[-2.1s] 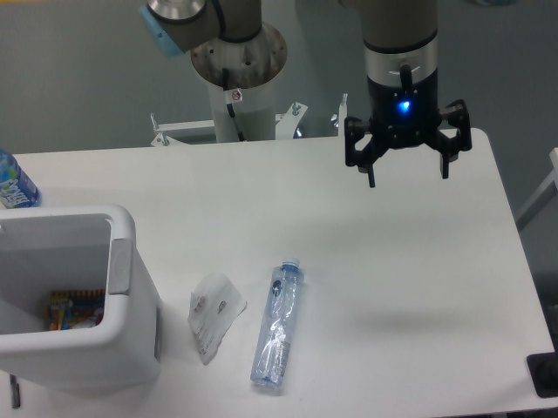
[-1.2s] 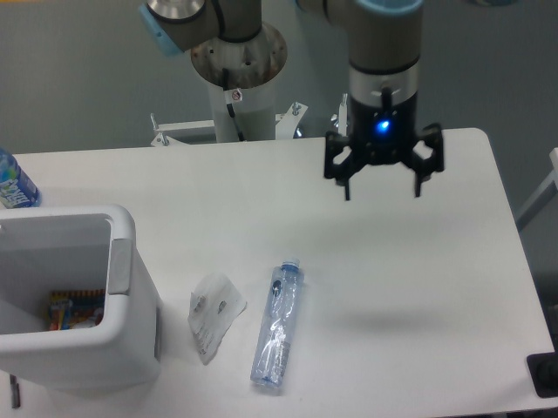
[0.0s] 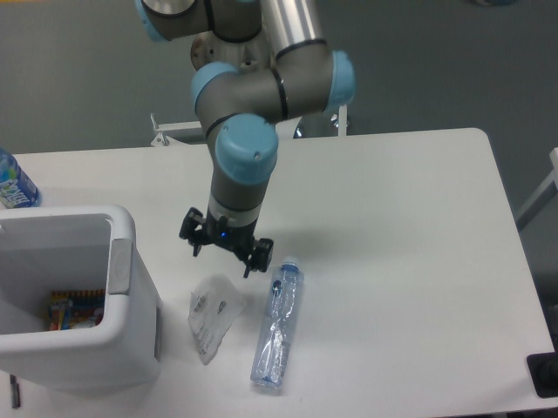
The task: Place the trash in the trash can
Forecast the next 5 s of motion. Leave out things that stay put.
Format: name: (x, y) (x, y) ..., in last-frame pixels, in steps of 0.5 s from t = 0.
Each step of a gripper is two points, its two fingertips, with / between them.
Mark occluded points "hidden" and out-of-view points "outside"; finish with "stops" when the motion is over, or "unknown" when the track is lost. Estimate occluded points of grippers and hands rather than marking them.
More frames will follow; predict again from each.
crumpled white plastic wrapper: (214, 315) (212, 317) (208, 319) (204, 322) (205, 326) (208, 327) (182, 289) (80, 271) (62, 291) (72, 314) (72, 314)
gripper: (227, 271)/(181, 251) (209, 291)/(165, 271) (205, 304)/(161, 287) (181, 299)/(181, 299) (181, 299)/(181, 299) (201, 301)/(201, 301) (178, 248)/(178, 248) (51, 212)/(51, 212) (67, 244)/outside (118, 252)/(41, 229) (286, 281)/(220, 278)

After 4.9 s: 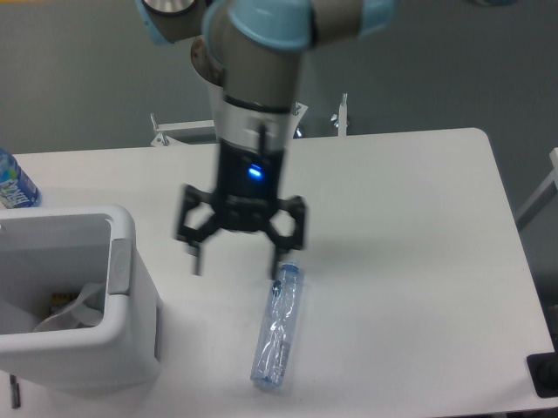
gripper: (263, 274)/(194, 271) (300, 286)/(244, 276) (307, 311)/(257, 298) (286, 326)/(239, 311) (278, 327)/(232, 310) (281, 329)/(236, 313) (279, 326)/(235, 310) (279, 323)/(238, 308) (276, 322)/(244, 310) (271, 321)/(247, 312) (274, 326)/(250, 318)

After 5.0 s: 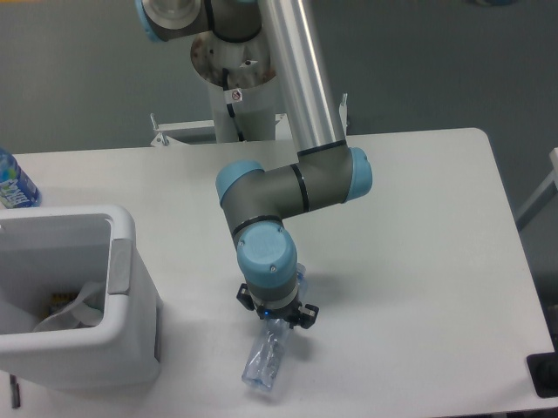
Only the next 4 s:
clear empty plastic bottle: (277, 327) (305, 343) (325, 346) (160, 313) (65, 296) (58, 297) (51, 298) (50, 309) (51, 314)
gripper: (274, 326)/(250, 318) (303, 338)/(273, 332) (326, 344)/(286, 341) (183, 321)/(136, 311) (56, 290)/(12, 275) (33, 289)/outside (54, 285)/outside (94, 275)/(18, 251) (285, 268)/(207, 268)

